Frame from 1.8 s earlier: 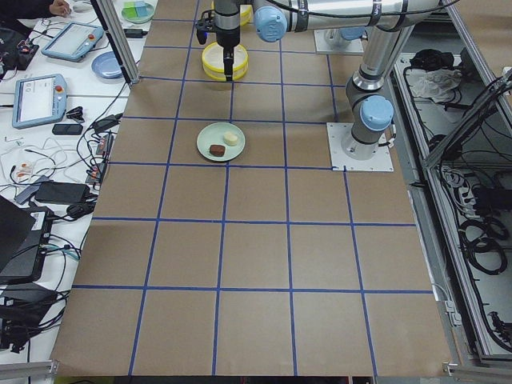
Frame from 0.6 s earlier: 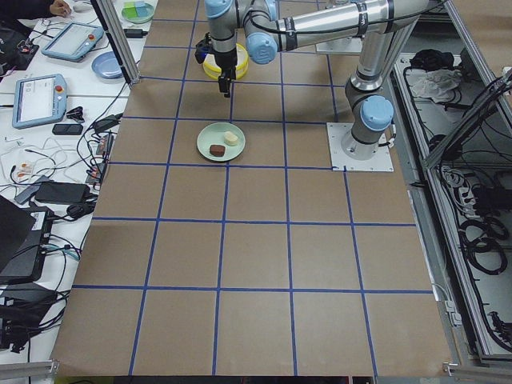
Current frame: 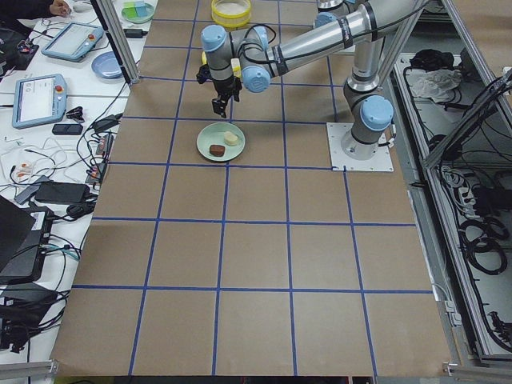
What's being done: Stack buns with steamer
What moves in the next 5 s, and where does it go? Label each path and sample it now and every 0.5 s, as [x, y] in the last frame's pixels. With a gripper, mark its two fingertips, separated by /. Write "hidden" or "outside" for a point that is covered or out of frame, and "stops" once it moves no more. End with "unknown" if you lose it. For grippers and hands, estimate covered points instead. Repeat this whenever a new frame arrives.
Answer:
white bun: [230, 138] [230, 138] [230, 138] [230, 128] [228, 108] [226, 87] [224, 67] hidden hidden hidden hidden
yellow steamer tier: [231, 12] [231, 11] [232, 10] [233, 8] [232, 6] [232, 3] [231, 0] [229, 4] [229, 6] stops
left gripper: [224, 118]/[216, 113] [223, 127]/[215, 123] [224, 137]/[216, 132] [226, 132]/[217, 128] [226, 111]/[217, 109] [226, 90]/[217, 89] [226, 69]/[219, 68] [227, 64]/[220, 63] stops

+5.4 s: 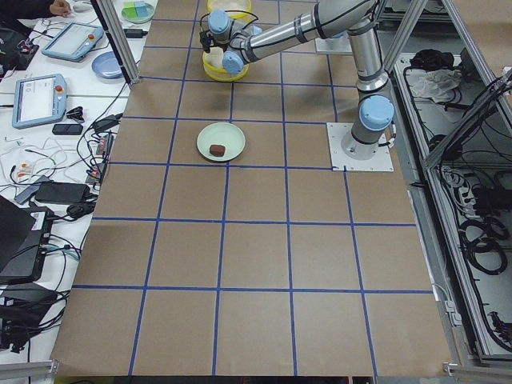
brown bun: [217, 150] [217, 150] [217, 150] [217, 150] [216, 149] [213, 138] [210, 127] [207, 116] [213, 81] [219, 46] [220, 44]
yellow steamer tier: [229, 6] [226, 16] [224, 27] [224, 37] [223, 46] [225, 47] [226, 47] [227, 48] [227, 50] stops
left gripper: [229, 58]/[222, 56] [222, 76]/[217, 72] [217, 96]/[213, 92] [216, 124]/[211, 120] [215, 149]/[209, 145] [214, 140]/[207, 136] [213, 131]/[206, 128] [212, 122]/[205, 118] [218, 86]/[211, 82] [224, 51]/[218, 47] [226, 43]/[220, 38]
right gripper: outside outside [230, 15]/[229, 11] [230, 25]/[229, 20] [230, 34]/[229, 29] outside outside outside outside outside outside

